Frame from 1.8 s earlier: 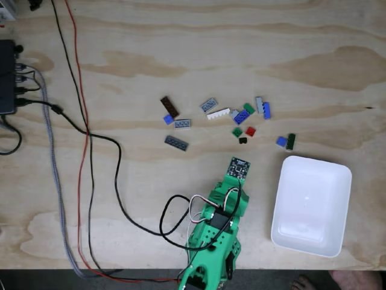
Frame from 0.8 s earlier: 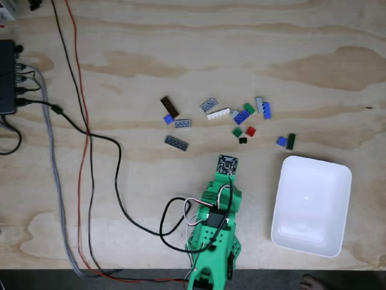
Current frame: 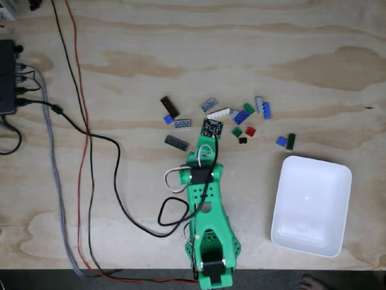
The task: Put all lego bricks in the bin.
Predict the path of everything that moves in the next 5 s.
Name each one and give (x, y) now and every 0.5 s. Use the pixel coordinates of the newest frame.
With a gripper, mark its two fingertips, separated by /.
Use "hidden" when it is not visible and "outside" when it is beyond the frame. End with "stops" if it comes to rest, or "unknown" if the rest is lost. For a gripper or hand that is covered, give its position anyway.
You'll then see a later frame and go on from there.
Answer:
long dark gray brick: (177, 143) (177, 143) hidden hidden (280, 175) (296, 193) (299, 206) stops
white 2x4 brick: (183, 124) (183, 124) (183, 124) (183, 124) (183, 124) (183, 124) (183, 124) hidden hidden hidden (184, 138)
gripper: (205, 162)/(205, 162) (190, 153)/(183, 138) (181, 152)/(176, 140) (196, 146)/(194, 142) (287, 180)/(285, 176) (307, 201)/(305, 191) (256, 132)/(236, 113) (190, 128)/(170, 119) (185, 102)/(169, 106) (170, 96)/(166, 96) (307, 172)/(305, 168)

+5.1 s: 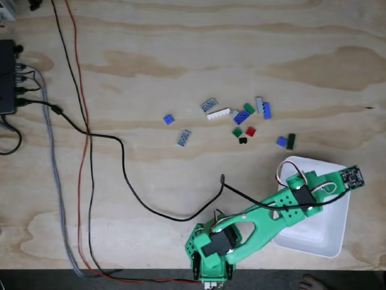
white 2x4 brick: (184, 138) (184, 138) hidden hidden (279, 145) (303, 235) stops
gripper: (314, 190)/(313, 186) (270, 129)/(256, 108) (184, 148)/(167, 143) (200, 145)/(197, 144) (279, 148)/(276, 145) (315, 207)/(312, 198) (227, 114)/(211, 108) (176, 121)/(161, 125) (181, 114)/(173, 116) (197, 99)/(193, 98) (323, 182)/(320, 178)

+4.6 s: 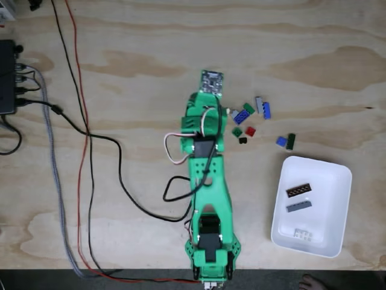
long white brick: (218, 114) hidden hidden hidden hidden hidden hidden hidden (311, 217) stops
gripper: (218, 93)/(214, 92) (322, 200)/(319, 194) (299, 153)/(291, 136) (222, 129)/(216, 116) (228, 129)/(228, 128) (291, 167)/(290, 166) (317, 193)/(312, 174) (205, 113)/(194, 100) (210, 115)/(200, 105) (216, 120)/(214, 118) (334, 203)/(333, 199)

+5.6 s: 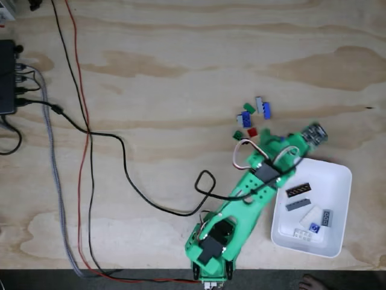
green square brick: (238, 135) hidden hidden hidden hidden (285, 142) hidden hidden hidden (285, 142) hidden
small black brick: (244, 141) hidden hidden hidden hidden (283, 156) (283, 156) (283, 156) (283, 156) (283, 156) hidden
small blue brick: (282, 141) (282, 141) (282, 141) (282, 141) hidden (280, 133) hidden hidden hidden (280, 133) hidden
gripper: (290, 155)/(279, 137) (236, 154)/(223, 145) (244, 140)/(233, 132) (240, 139)/(233, 135) (303, 161)/(299, 151) (325, 218)/(325, 217) (259, 148)/(249, 131) (259, 161)/(252, 149) (245, 142)/(238, 133) (256, 142)/(250, 135) (259, 136)/(256, 132)

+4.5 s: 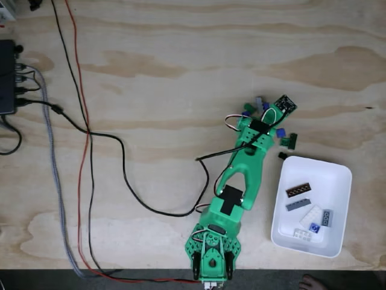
blue 2x4 brick: (267, 111) (267, 111) (267, 111) (267, 111) (267, 111) (267, 111) hidden hidden (273, 109) hidden (274, 109)
gripper: (256, 142)/(250, 135) (259, 136)/(256, 132) (279, 135)/(277, 131) (336, 223)/(335, 218) (318, 175)/(306, 154) (282, 113)/(264, 104) (270, 108)/(267, 107) (272, 110)/(261, 105) (267, 103)/(257, 96) (266, 105)/(258, 100) (282, 103)/(280, 100)

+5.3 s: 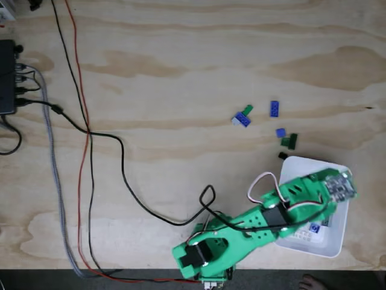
gray 2x4 brick: (345, 176) hidden (321, 204) (321, 204) (321, 204) (321, 204) (321, 199) stops
blue 2x4 brick: (274, 109) (274, 109) hidden hidden hidden hidden (317, 220) stops
small light gray brick: (236, 121) (236, 121) (236, 121) (236, 121) (236, 121) (236, 121) (236, 121) (249, 131) (262, 142) (275, 152) hidden
gripper: (346, 181)/(344, 177) (334, 178)/(325, 157) (277, 111)/(261, 103) (281, 112)/(268, 106) (285, 105)/(282, 103) (339, 221)/(336, 214) (298, 143)/(286, 125) (239, 134)/(228, 124) (239, 125)/(236, 122) (277, 151)/(275, 147) (322, 205)/(315, 188)

